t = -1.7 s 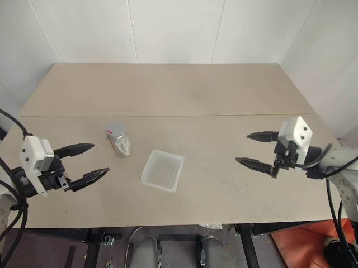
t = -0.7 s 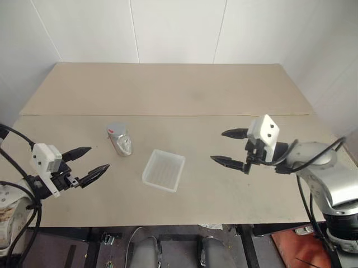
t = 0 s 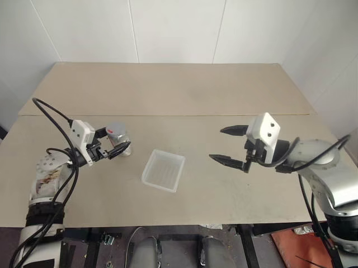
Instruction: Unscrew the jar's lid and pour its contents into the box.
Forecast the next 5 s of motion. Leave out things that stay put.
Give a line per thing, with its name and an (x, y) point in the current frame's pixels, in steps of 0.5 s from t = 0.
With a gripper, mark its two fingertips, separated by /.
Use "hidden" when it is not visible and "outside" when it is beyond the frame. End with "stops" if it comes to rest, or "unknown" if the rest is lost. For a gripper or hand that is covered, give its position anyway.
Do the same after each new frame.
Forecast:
silver foil-wrapped jar: (119, 141) (132, 135) (145, 129) (155, 125) (157, 132) (159, 138) (151, 135) (148, 131) (146, 130) (145, 130) (148, 133)
grey lid with red mark: (115, 130) (128, 122) (141, 114) (152, 110) (154, 116) (157, 123) (147, 119) (144, 114) (143, 113) (142, 113) (145, 116)
left gripper: (119, 128)/(131, 142) (135, 122)/(144, 136) (150, 115)/(157, 131) (162, 112)/(167, 129) (166, 118)/(169, 137) (169, 125)/(171, 145) (160, 122)/(162, 140) (156, 117)/(160, 134) (154, 116)/(158, 133) (153, 116)/(157, 133) (157, 119)/(160, 136)
right gripper: (220, 131)/(209, 155) (198, 115)/(186, 140) (177, 100)/(163, 126) (160, 96)/(147, 122) (153, 105)/(151, 129) (147, 113)/(154, 136) (144, 103)/(149, 132) (148, 96)/(140, 123) (144, 97)/(134, 121) (151, 94)/(142, 119) (141, 89)/(131, 117)

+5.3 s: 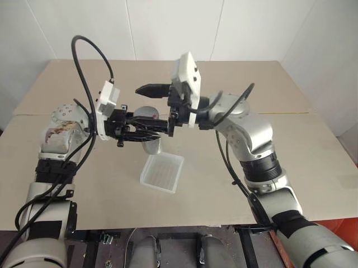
grey lid with red mark: (146, 117) (145, 116) (140, 114) (140, 116) (144, 115) (143, 113) (143, 115) (143, 115) (146, 107) (149, 99) (190, 140)
right gripper: (135, 92)/(125, 121) (137, 97)/(127, 123) (150, 97)/(141, 124) (164, 92)/(156, 121) (135, 96)/(123, 125) (143, 97)/(133, 124) (159, 97)/(148, 124) (161, 96)/(151, 123) (153, 93)/(144, 113) (145, 89)/(136, 103) (188, 130)/(178, 143)

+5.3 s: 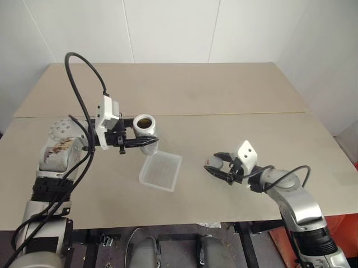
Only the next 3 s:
silver foil-wrapped jar: (147, 135) (154, 134) (161, 132) (162, 127) (142, 125) (135, 140) (135, 144)
left gripper: (153, 122)/(159, 139) (161, 126)/(167, 139) (169, 131)/(174, 138) (169, 129)/(174, 131) (145, 118)/(153, 120) (132, 131)/(146, 140) (126, 141)/(143, 154)
right gripper: (214, 155)/(204, 166) (210, 152)/(200, 170) (204, 147)/(198, 168) (200, 142)/(196, 166) (200, 139)/(194, 163) (199, 136)/(192, 159) (200, 135)/(192, 158)

